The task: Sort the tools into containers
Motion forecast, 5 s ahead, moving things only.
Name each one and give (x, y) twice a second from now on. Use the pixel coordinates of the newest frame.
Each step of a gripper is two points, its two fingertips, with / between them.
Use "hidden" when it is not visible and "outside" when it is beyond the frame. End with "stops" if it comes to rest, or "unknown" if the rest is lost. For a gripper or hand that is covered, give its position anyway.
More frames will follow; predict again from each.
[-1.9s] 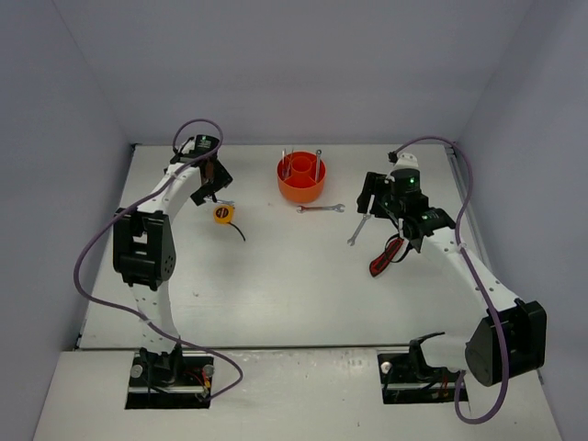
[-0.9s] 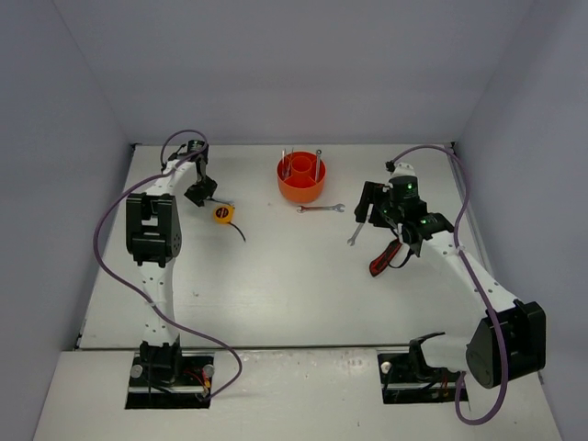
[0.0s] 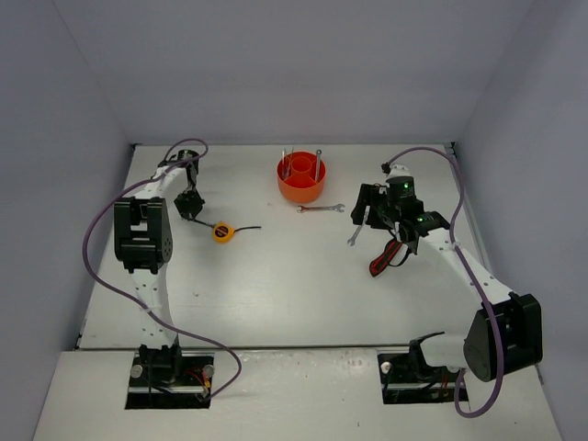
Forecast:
yellow tape measure: (222, 232) (230, 236) (238, 240) stops
small silver wrench: (203, 222) (215, 234) (226, 245) (226, 245) (226, 245) (222, 248) (215, 245) (234, 234) (260, 225) (268, 222) (272, 220)
robot's left gripper: (188, 221)/(194, 219) (212, 234)/(218, 234) (213, 234)/(227, 231) (214, 245)/(224, 240) (217, 246)/(224, 241) (217, 246)/(220, 244) (208, 243)/(211, 242) (231, 223)/(235, 223) (263, 217)/(266, 218) (270, 215)/(273, 216) (273, 213)/(277, 214)
robot's right gripper: (353, 214)/(375, 217) (351, 215)/(372, 218) (349, 213)/(370, 216) (348, 214)/(370, 217) (348, 214)/(370, 217) (347, 214)/(369, 217) (337, 213)/(358, 214) (302, 205)/(323, 202) (281, 200)/(300, 196) (274, 201)/(291, 198) (271, 206)/(284, 204)

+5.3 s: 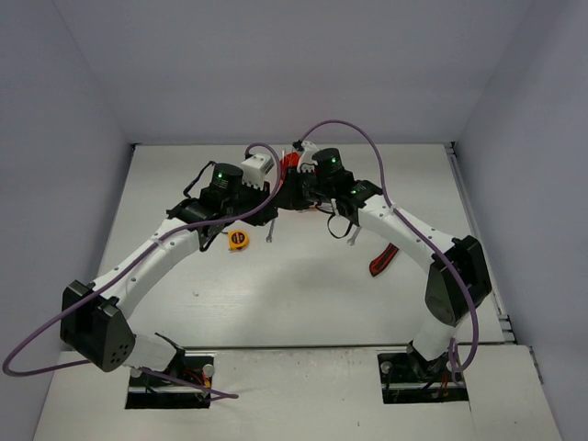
small silver wrench: (274, 220) (299, 182) (322, 135) (316, 140) (312, 141) (310, 149) (310, 147) (311, 143) (309, 146) (306, 152) (298, 155)
robot's left gripper: (274, 212)/(277, 214) (256, 204)/(282, 211) (239, 226)/(266, 230) (231, 228)/(259, 231) (224, 232)/(253, 235) (222, 236)/(250, 238) (221, 240)/(250, 241) (220, 240)/(249, 241) stops
robot's right gripper: (272, 202)/(275, 202) (297, 170)/(299, 169) (318, 120)/(320, 120) (312, 124)/(315, 124) (305, 135)/(307, 134) (302, 137)/(304, 136) (304, 131)/(306, 131) (306, 126)/(308, 125) (305, 137)/(307, 137) (304, 145)/(308, 144) (313, 144)/(325, 141)

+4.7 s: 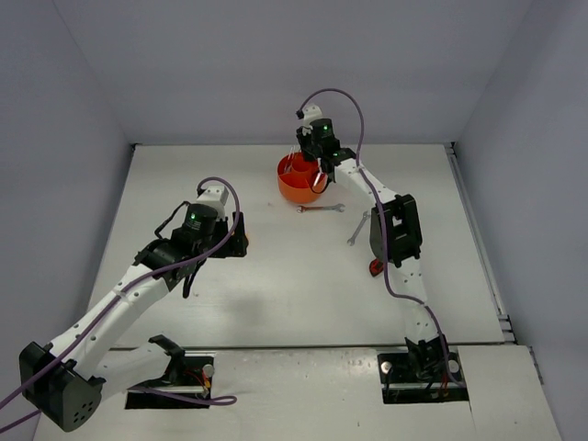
medium silver wrench: (359, 228) (359, 228) (359, 228) (359, 228) (359, 228) (355, 228) (352, 222) (344, 202) (338, 185) stops
robot's right gripper: (304, 150)/(309, 148) (328, 134)/(344, 132) (359, 200)/(377, 206) (361, 222)/(372, 229) (359, 222)/(366, 225) (358, 223)/(361, 224) (351, 220)/(354, 221) (346, 199)/(348, 199) (323, 127)/(325, 126) (334, 155)/(344, 151) (338, 170)/(349, 167)

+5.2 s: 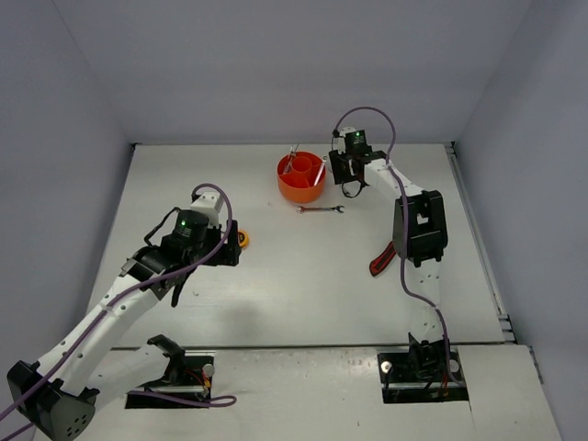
medium silver wrench: (340, 182) (340, 182) (354, 209) (367, 236) (370, 245) (371, 247) (371, 247) (370, 245) (360, 204) (345, 158) (323, 134)
robot's left gripper: (209, 247)/(239, 249) (207, 248)/(237, 251) (210, 243)/(240, 247) (223, 233)/(252, 239) (228, 229)/(256, 236) (228, 229)/(256, 235) (228, 229)/(256, 236) (227, 229)/(255, 236) (228, 229)/(256, 236) (228, 232)/(256, 239) (226, 237)/(254, 242)
robot's right gripper: (337, 181)/(348, 178) (340, 189)/(345, 188) (357, 214)/(360, 214) (369, 249)/(373, 250) (372, 235)/(383, 236) (370, 238)/(379, 239) (369, 241)/(376, 242) (369, 241)/(372, 241) (362, 206)/(365, 206) (344, 153)/(347, 152) (317, 126)/(319, 124)

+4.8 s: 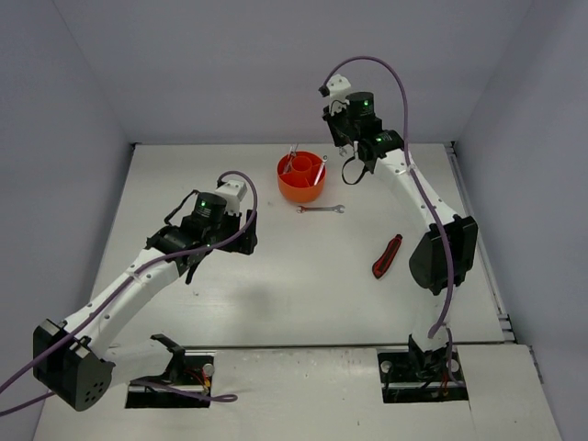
medium silver wrench: (335, 131) (310, 136) (300, 140) (300, 152) (302, 157) stops
large silver wrench: (321, 209) (321, 209) (321, 209) (321, 209) (321, 209) (321, 209) (321, 209) (321, 209) (321, 209) (322, 219) (323, 233)
robot's left gripper: (228, 235)/(256, 241) (221, 238)/(250, 243) (218, 244)/(247, 248) (217, 245)/(246, 249) (217, 247)/(246, 250) (218, 239)/(247, 243) (222, 230)/(251, 236) (221, 231)/(250, 236) (219, 233)/(248, 238) (221, 231)/(250, 236) (228, 232)/(256, 237)
robot's right gripper: (331, 130)/(334, 129) (308, 133)/(310, 131) (297, 137)/(299, 135) (297, 149)/(299, 147) (299, 150)/(307, 143) (327, 156)/(339, 148) (326, 208)/(341, 200) (321, 209)/(336, 200) (318, 213)/(331, 205) (320, 230)/(333, 225) (330, 258)/(342, 255)

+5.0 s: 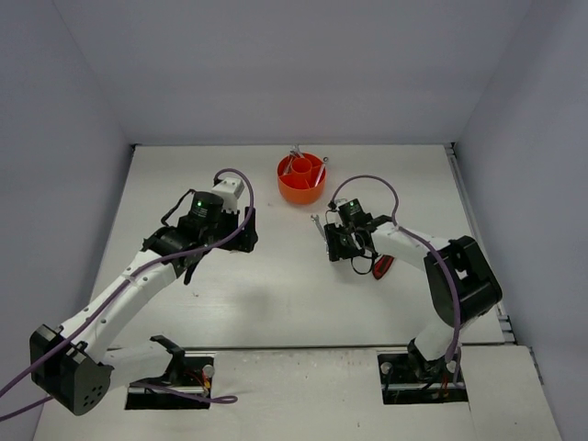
large silver wrench: (323, 234) (322, 233) (322, 233) (322, 233) (323, 233) (325, 233) (321, 196) (317, 148) (308, 135) (303, 136) (305, 146)
robot's left gripper: (228, 231)/(256, 237) (227, 228)/(255, 233) (219, 229)/(248, 234) (218, 232)/(247, 238) (217, 234)/(246, 240) (216, 234)/(245, 240) (215, 234)/(244, 239) (211, 234)/(241, 238) (204, 239)/(235, 242) (198, 244)/(229, 246) (196, 248)/(227, 250)
robot's right gripper: (331, 257)/(343, 255) (318, 219)/(331, 215) (316, 230)/(328, 226) (315, 234)/(326, 230) (320, 233)/(324, 232) (322, 232)/(325, 231) (320, 202)/(323, 200) (324, 138)/(327, 136) (304, 139)/(307, 137) (301, 136)/(303, 134) (300, 150)/(302, 148)

